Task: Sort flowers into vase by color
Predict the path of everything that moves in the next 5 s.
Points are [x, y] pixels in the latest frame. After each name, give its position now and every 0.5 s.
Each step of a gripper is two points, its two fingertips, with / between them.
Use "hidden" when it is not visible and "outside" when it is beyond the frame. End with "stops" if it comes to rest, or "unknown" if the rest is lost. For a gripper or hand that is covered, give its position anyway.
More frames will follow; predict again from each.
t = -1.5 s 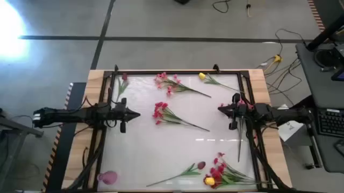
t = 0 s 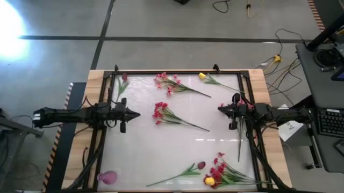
red flower bunch: [173, 116] [173, 116] [173, 116] [173, 116] [169, 121] [164, 98] [159, 99] [164, 98] [165, 95] [146, 93] [127, 92]
robot's left gripper: [140, 115]/[140, 115] [140, 115]/[140, 115] [140, 113]/[140, 113] [137, 105]/[137, 105] [155, 114]/[154, 117] [151, 119]/[151, 125] [164, 109]/[163, 116] [171, 104]/[170, 113] [175, 104]/[173, 113] [179, 107]/[178, 109] [147, 109]/[147, 109]
robot's right gripper: [216, 110]/[216, 110] [216, 108]/[216, 108] [207, 118]/[207, 117] [191, 126]/[192, 121] [181, 124]/[181, 123] [178, 107]/[178, 107] [173, 111]/[173, 111] [170, 112]/[170, 112] [171, 111]/[171, 111] [171, 113]/[171, 111] [176, 117]/[178, 108]

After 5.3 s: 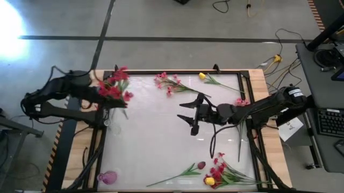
red flower bunch: [116, 91] [103, 97] [95, 94] [105, 95] [108, 96] [112, 96] [110, 102] [107, 106] stops
robot's left gripper: [125, 106]/[125, 106] [110, 112]/[110, 112] [106, 106]/[106, 106] [115, 107]/[115, 107] [119, 109]/[119, 109] [118, 109]/[118, 109] [107, 109]/[107, 114] [94, 114]/[93, 121] [79, 81]/[74, 91] [101, 84]/[98, 96] [111, 88]/[109, 99]
robot's right gripper: [176, 114]/[178, 105] [175, 114]/[178, 105] [176, 111]/[179, 102] [176, 111]/[179, 102] [176, 111]/[179, 102] [176, 112]/[179, 104] [176, 116]/[179, 105] [180, 117]/[184, 105] [210, 124]/[217, 117] [220, 158]/[223, 149] [240, 177]/[243, 168]

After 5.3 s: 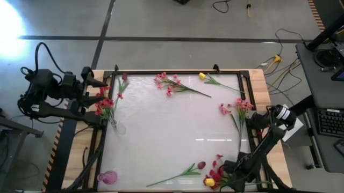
red flower bunch: [228, 175] [219, 165] [211, 130] [208, 126] [207, 126] [197, 115] [178, 91] [154, 98] [143, 97] [138, 99] [119, 109]
yellow tulip: [228, 182] [222, 182] [205, 156] stops
dark red tulip: [183, 173] [181, 172] [175, 161] stops
robot's left gripper: [110, 87]/[107, 98] [106, 84]/[105, 95] [112, 87]/[111, 98] [118, 91]/[116, 103] [111, 98]/[107, 109] [119, 92]/[117, 103] [134, 92]/[133, 104] [146, 96]/[145, 108] [149, 101]/[147, 112] [144, 107]/[144, 108] [121, 118]/[121, 118]
robot's right gripper: [239, 179]/[241, 171] [227, 159]/[227, 159] [219, 130]/[219, 130] [210, 135]/[213, 130] [209, 131]/[213, 126] [199, 118]/[199, 118] [180, 102]/[180, 102] [152, 108]/[152, 108] [142, 104]/[142, 103] [141, 107]/[142, 102] [150, 104]/[153, 91]

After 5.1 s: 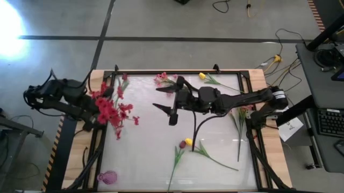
red flower bunch: [107, 106] [107, 106] [108, 104] [108, 101] [109, 100] [110, 102] [117, 107] [125, 116] [127, 116] stops
red flower bunch: [114, 112] [109, 108] [102, 102] [104, 100] [107, 99] [106, 101] [114, 106] [121, 117] [122, 118] stops
clear glass vase: [119, 128] [119, 128] [119, 128] [119, 128] [119, 128] [122, 131] [134, 139] [134, 142] stops
robot's left gripper: [119, 119]/[119, 119] [115, 116]/[115, 116] [113, 114]/[113, 114] [111, 108]/[111, 108] [114, 109]/[114, 109] [113, 114]/[113, 115] [120, 117]/[119, 121] [126, 125]/[125, 128] [124, 130]/[120, 136] [117, 131]/[112, 137] [106, 128]/[99, 135]
robot's right gripper: [152, 104]/[155, 90] [157, 101]/[161, 90] [158, 99]/[162, 88] [158, 99]/[163, 89] [159, 100]/[164, 90] [160, 101]/[164, 91] [160, 102]/[165, 92] [161, 110]/[165, 100] [157, 125]/[159, 114] [140, 133]/[142, 122] [135, 144]/[134, 136]

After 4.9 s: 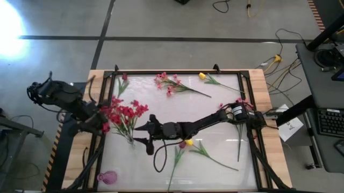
red flower bunch: [127, 118] [126, 120] [126, 120] [127, 108] [129, 92] stops
red flower bunch: [120, 119] [120, 123] [120, 122] [122, 111] [126, 92] stops
yellow tulip: [206, 154] [206, 154] [206, 154] [206, 154] [206, 154] [206, 154] [206, 154] [206, 154] [206, 154] [203, 150] [192, 137]
clear glass vase: [134, 143] [134, 143] [134, 143] [135, 131] [137, 116] stops
robot's left gripper: [109, 130]/[102, 136] [108, 128]/[101, 135] [106, 112]/[100, 121] [106, 112]/[100, 121] [111, 117]/[106, 125] [110, 124]/[107, 129] [113, 131]/[112, 136] [120, 132]/[119, 136] [118, 131]/[117, 136] [116, 121]/[114, 126] [120, 124]/[119, 129]
robot's right gripper: [133, 139]/[134, 130] [138, 147]/[137, 136] [133, 148]/[133, 137] [130, 133]/[132, 123] [133, 120]/[136, 110] [155, 121]/[156, 109] [181, 132]/[184, 122] [205, 156]/[209, 145] [208, 158]/[211, 149] [204, 153]/[205, 152] [195, 134]/[195, 134]

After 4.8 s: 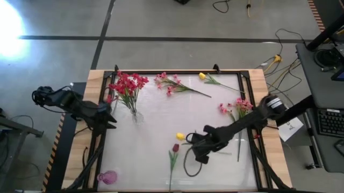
red flower bunch: [129, 92] [129, 92] [129, 92] [129, 92] [129, 92] [129, 92] [129, 92] [127, 94] [126, 96] stops
red flower bunch: [126, 92] [126, 92] [126, 92] [126, 92] [126, 92] [126, 92] [125, 93] [124, 96] [123, 100] stops
yellow tulip: [199, 144] [180, 126] [169, 116] [152, 117] [144, 109] [141, 102] [139, 98] [137, 99] [136, 100] [135, 103] [137, 109]
robot's left gripper: [116, 123]/[116, 128] [121, 121]/[121, 126] [123, 118]/[124, 123] [125, 118]/[125, 123] [126, 116]/[127, 121] [126, 116]/[127, 122] [126, 117]/[127, 122] [125, 117]/[126, 122] [125, 116]/[125, 122] [126, 113]/[127, 118] [125, 112]/[126, 117]
robot's right gripper: [200, 145]/[200, 145] [176, 129]/[176, 128] [162, 118]/[162, 118] [146, 120]/[146, 120] [140, 111]/[140, 110] [137, 100]/[137, 100] [135, 100]/[135, 100] [133, 100]/[133, 100] [133, 102]/[133, 102] [132, 104]/[132, 104] [133, 111]/[133, 111]

